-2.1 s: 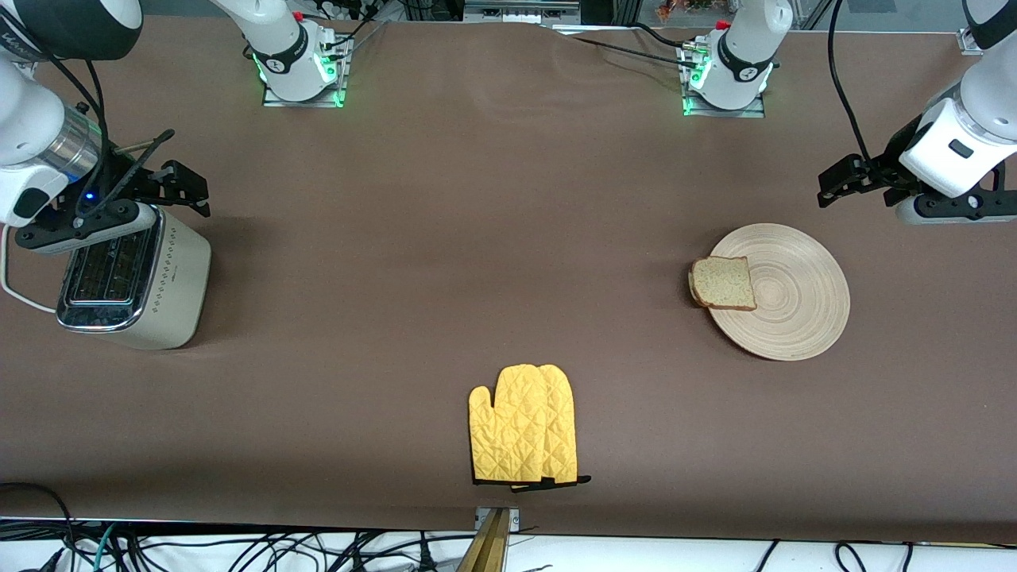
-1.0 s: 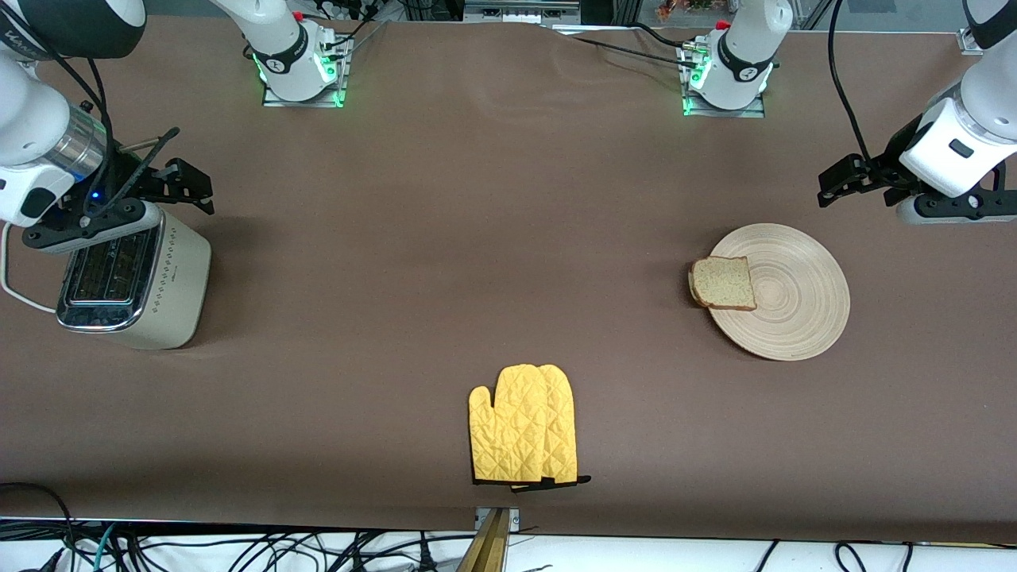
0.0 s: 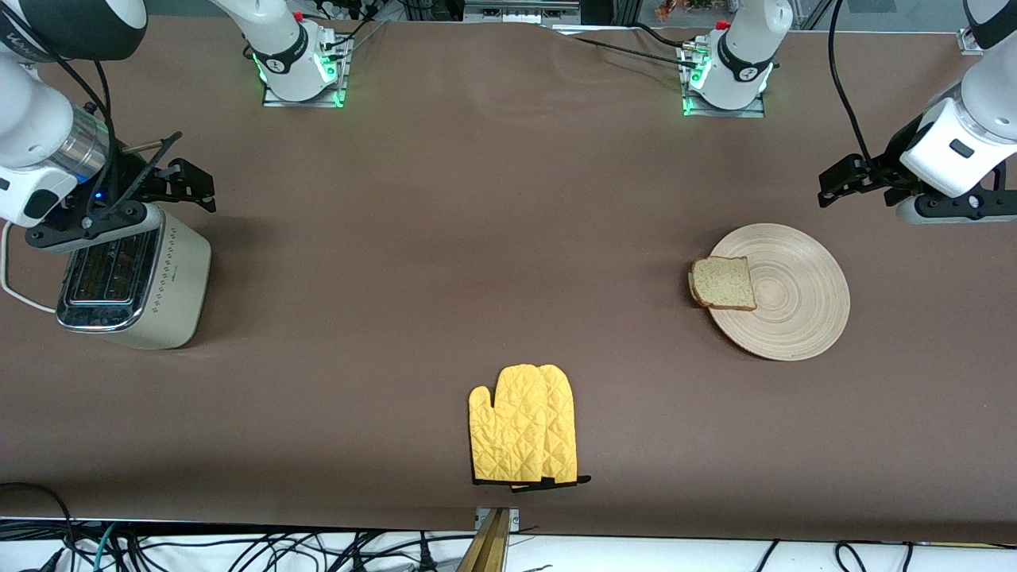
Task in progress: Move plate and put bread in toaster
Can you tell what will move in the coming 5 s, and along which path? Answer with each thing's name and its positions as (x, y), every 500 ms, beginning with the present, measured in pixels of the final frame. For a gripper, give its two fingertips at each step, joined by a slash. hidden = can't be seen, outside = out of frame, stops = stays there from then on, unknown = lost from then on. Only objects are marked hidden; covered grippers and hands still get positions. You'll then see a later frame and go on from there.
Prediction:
round wooden plate: (777, 292) (777, 292) (777, 292) (777, 292) (777, 292) (776, 292) (775, 291) (746, 292) (671, 294) (602, 298) (549, 303)
slice of bread: (723, 283) (723, 283) (723, 283) (723, 283) (723, 283) (722, 283) (721, 284) (693, 283) (619, 280) (552, 282) (498, 294)
robot's left gripper: (823, 201)/(884, 199) (826, 201)/(886, 199) (876, 219)/(929, 210) (904, 250)/(931, 251) (871, 271)/(880, 277) (843, 287)/(846, 294) (828, 288)/(828, 289) (822, 287)/(822, 288) (759, 295)/(759, 296) (654, 312)/(655, 313) (608, 306)/(609, 307)

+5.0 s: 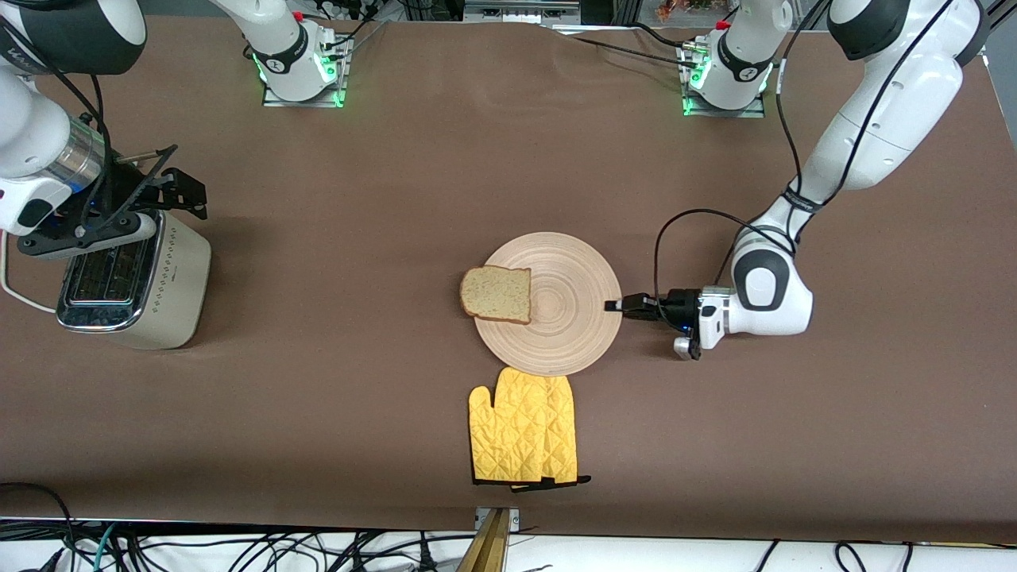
robot's left gripper: (607, 306)/(608, 307) (592, 302)/(594, 303) (617, 303)/(629, 315) (729, 291)/(750, 313) (789, 256)/(838, 275) (839, 223)/(901, 240) (834, 211)/(896, 220) (871, 216)/(935, 218) (844, 216)/(907, 217) stops
robot's right gripper: (140, 229)/(201, 215) (145, 227)/(206, 212) (150, 232)/(209, 218) (248, 248)/(301, 236) (374, 284)/(417, 278) (427, 277)/(465, 275) (427, 282)/(462, 284) (440, 285)/(459, 286) (451, 288)/(454, 288) stops

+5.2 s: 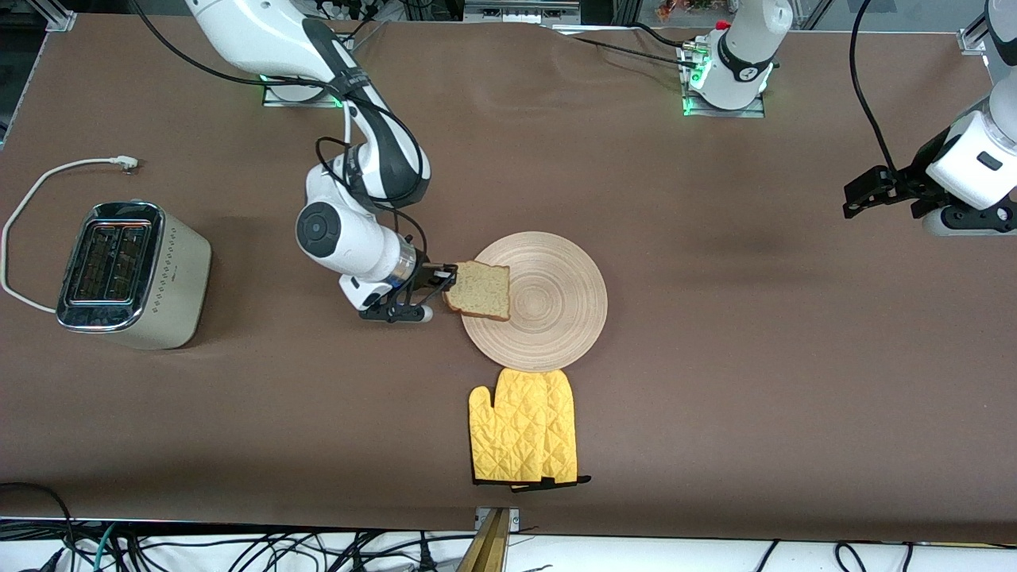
slice of bread: (477, 291) (421, 277) (306, 264) (168, 259) (69, 254) (73, 257) (84, 258) (97, 263) hidden (113, 268) (113, 268)
robot's right gripper: (446, 285)/(446, 285) (401, 275)/(402, 274) (282, 262)/(282, 262) (91, 255)/(92, 255) (17, 255)/(18, 255) (27, 258)/(28, 258) (39, 258)/(40, 258) (56, 262)/(58, 262) (63, 269)/(72, 268) (78, 282)/(136, 279) (131, 245)/(190, 232)

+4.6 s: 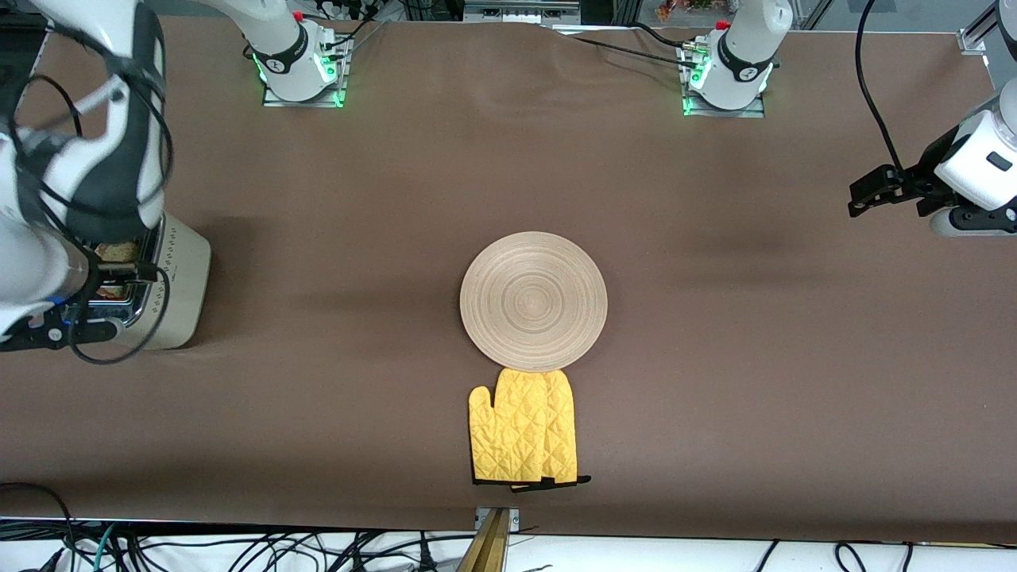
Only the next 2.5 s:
robot's right gripper: (84, 280)/(145, 276) (131, 242)/(190, 228) (149, 239)/(205, 225) (167, 242)/(224, 226) (140, 204)/(199, 188) (130, 200)/(191, 185)

